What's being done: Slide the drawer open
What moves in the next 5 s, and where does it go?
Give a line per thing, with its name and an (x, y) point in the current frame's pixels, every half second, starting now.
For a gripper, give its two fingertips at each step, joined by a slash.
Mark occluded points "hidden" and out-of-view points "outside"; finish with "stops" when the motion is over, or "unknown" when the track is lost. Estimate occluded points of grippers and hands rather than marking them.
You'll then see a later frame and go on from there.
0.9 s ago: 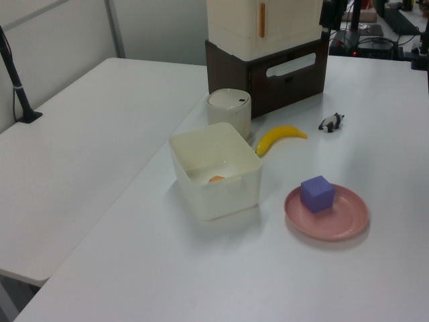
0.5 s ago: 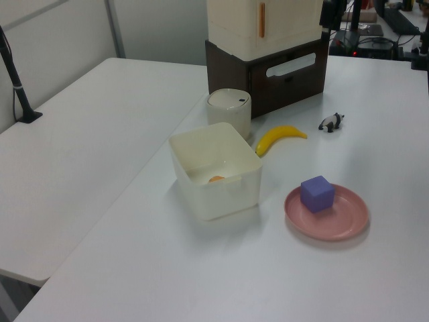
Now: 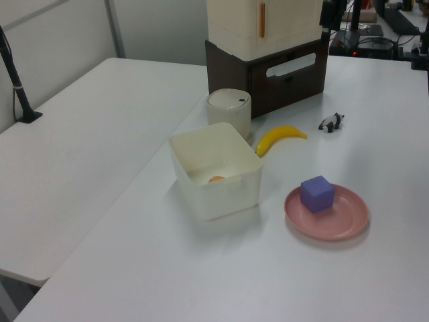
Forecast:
gripper: (335, 30)/(325, 40) (335, 30)/(325, 40) (335, 30)/(325, 40) (334, 31)/(324, 41) (328, 37)/(330, 49) (312, 52)/(322, 66) (303, 55)/(314, 72) (297, 65)/(308, 82) (296, 65)/(308, 83) (296, 68)/(305, 86) (299, 73)/(309, 90)

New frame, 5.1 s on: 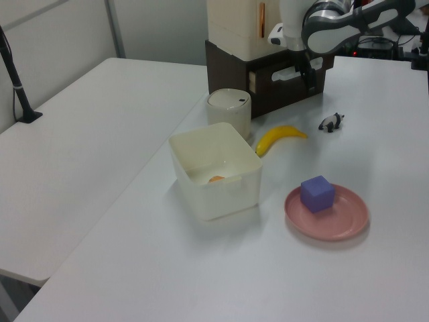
gripper: (299, 74)/(310, 91) (303, 75)/(314, 92) (308, 76)/(320, 91) (311, 58)/(315, 73) (323, 36)/(312, 50) (324, 34)/(309, 45) (324, 34)/(305, 42) (324, 28)/(306, 33) (326, 25)/(308, 31) (333, 29)/(320, 36) (340, 27)/(326, 35)

